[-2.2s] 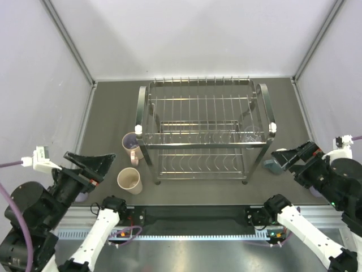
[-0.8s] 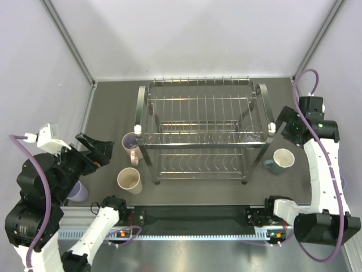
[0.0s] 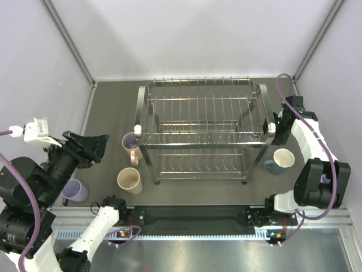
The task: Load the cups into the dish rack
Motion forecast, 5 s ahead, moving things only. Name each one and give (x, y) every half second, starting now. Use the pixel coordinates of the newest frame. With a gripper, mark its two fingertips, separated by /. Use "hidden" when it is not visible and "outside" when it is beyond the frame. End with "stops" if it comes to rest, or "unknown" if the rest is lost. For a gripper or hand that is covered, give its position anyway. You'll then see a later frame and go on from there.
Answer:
clear glass tumbler: (252, 137) (252, 137) (270, 100) (285, 61) (260, 56) (207, 95) (200, 97) (187, 90) (176, 86) (173, 84) (172, 80)
robot's left gripper: (95, 136)/(108, 133) (106, 118)/(114, 119) (120, 110)/(129, 113) (126, 106)/(134, 110) (139, 99)/(140, 101) (144, 88)/(140, 87) (152, 81)/(148, 76) (157, 81)/(154, 72) (161, 81)/(159, 71) (164, 81)/(164, 72) (158, 73)/(165, 65)
robot's right gripper: (258, 137)/(269, 143) (258, 140)/(263, 143) (267, 122)/(267, 122) (303, 63)/(303, 63) (254, 52)/(254, 52) (208, 98)/(208, 98) (200, 95)/(200, 95) (190, 90)/(190, 90) (183, 85)/(183, 85) (178, 86)/(178, 86) (192, 90)/(200, 91)

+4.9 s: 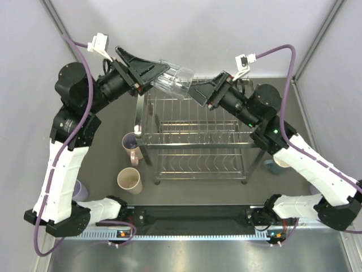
clear glass tumbler: (173, 79) (167, 84) (178, 95) (174, 99) (170, 102) (167, 103) stops
robot's left gripper: (162, 75)/(166, 66) (153, 78)/(165, 72) (161, 85)/(178, 85) (161, 87)/(179, 90) (158, 92)/(177, 96) (154, 90)/(178, 96) (123, 79)/(147, 79) (103, 102)/(122, 96) (96, 118)/(115, 111) (98, 124)/(117, 118) (98, 125)/(113, 116)
robot's right gripper: (183, 87)/(188, 87) (224, 99)/(233, 100) (229, 108)/(238, 109) (231, 109)/(241, 111) (231, 110)/(241, 112) (230, 110)/(240, 112) (229, 111)/(239, 112) (219, 115)/(229, 116) (210, 119)/(220, 118) (214, 104)/(224, 102) (213, 110)/(224, 107)

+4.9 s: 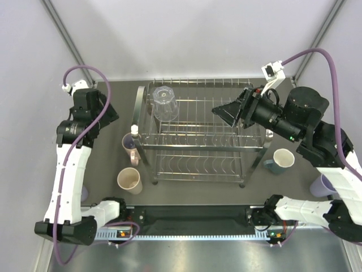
pink iridescent mug: (134, 147) (134, 147) (134, 147) (133, 146) (124, 119) (112, 85) (118, 56) (129, 49) (131, 63) (136, 68) (139, 66)
robot's left gripper: (96, 123)/(111, 114) (110, 142)/(123, 134) (119, 150)/(126, 145) (124, 147)/(124, 147) (108, 127)/(108, 127) (91, 93)/(91, 93) (101, 58)/(101, 58) (119, 53)/(119, 53) (122, 71)/(122, 71) (127, 74)/(127, 74) (130, 74)/(130, 74)
robot's right gripper: (213, 109)/(224, 106) (210, 126)/(221, 121) (210, 129)/(220, 124) (218, 130)/(228, 125) (215, 134)/(226, 129) (218, 137)/(228, 129) (204, 129)/(213, 118) (174, 107)/(181, 99) (161, 101)/(164, 95) (153, 96)/(155, 90) (138, 88)/(141, 87)

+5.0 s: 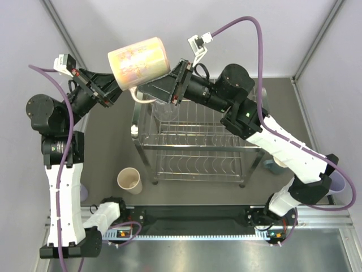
pink iridescent mug: (139, 66) (144, 68) (185, 92) (209, 164) (197, 221) (189, 194) (188, 170) (193, 162) (196, 161) (191, 160) (190, 160)
robot's left gripper: (130, 74)/(130, 74) (133, 78)/(131, 73) (133, 82)/(135, 70) (134, 84)/(141, 74) (127, 91)/(138, 85) (122, 99)/(134, 95) (124, 111)/(139, 111) (117, 120)/(134, 119) (84, 134)/(103, 127) (89, 152)/(106, 140) (95, 158)/(112, 146)
robot's right gripper: (138, 88)/(141, 87) (140, 89)/(142, 89) (183, 110)/(185, 108) (219, 174)/(219, 171) (210, 233)/(210, 229) (195, 199)/(197, 196) (190, 179)/(192, 177) (198, 173)/(201, 171) (203, 171)/(206, 169) (196, 171)/(208, 165) (196, 171)/(207, 165)

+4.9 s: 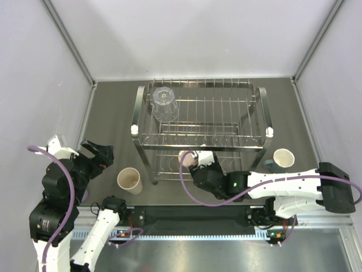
pink iridescent mug: (189, 160) (196, 156) (204, 150) (207, 147) stops
robot's left gripper: (95, 158)/(111, 146) (96, 158)/(112, 146) (96, 158)/(112, 147) (96, 159)/(112, 148) (99, 165)/(115, 154) (97, 167)/(113, 155) (99, 169)/(113, 158) (110, 179)/(123, 169) (111, 181)/(120, 175) (113, 182)/(121, 178) (116, 184)/(119, 182)
robot's right gripper: (196, 171)/(207, 165) (200, 166)/(203, 165) (209, 159)/(211, 159) (205, 157)/(218, 154) (199, 168)/(215, 159) (197, 188)/(210, 174) (195, 200)/(206, 185) (199, 187)/(207, 170) (191, 171)/(203, 154) (197, 162)/(210, 146) (208, 155)/(219, 141)

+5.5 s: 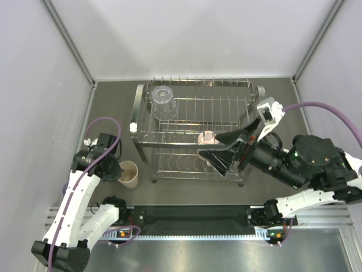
beige cup: (127, 174) (100, 129) (90, 85) (134, 71) (146, 81) (144, 81) (143, 84) (177, 86) (221, 93) (238, 101) (240, 101)
robot's left gripper: (116, 178)/(116, 178) (91, 134)/(91, 134) (74, 97)/(74, 97) (123, 80)/(123, 80) (126, 85)/(126, 85) (125, 85)/(125, 85) (129, 88)/(129, 88) (131, 98)/(133, 103) (106, 117)/(116, 112) (97, 130)/(110, 119) (99, 140)/(114, 129)
robot's right gripper: (201, 150)/(216, 136) (175, 138)/(191, 124) (181, 131)/(196, 118) (180, 106)/(193, 100) (179, 77)/(182, 74) (168, 61)/(166, 59) (167, 57)/(165, 56) (182, 62)/(189, 60) (233, 74)/(250, 71) (234, 85)/(251, 80) (233, 83)/(253, 78)

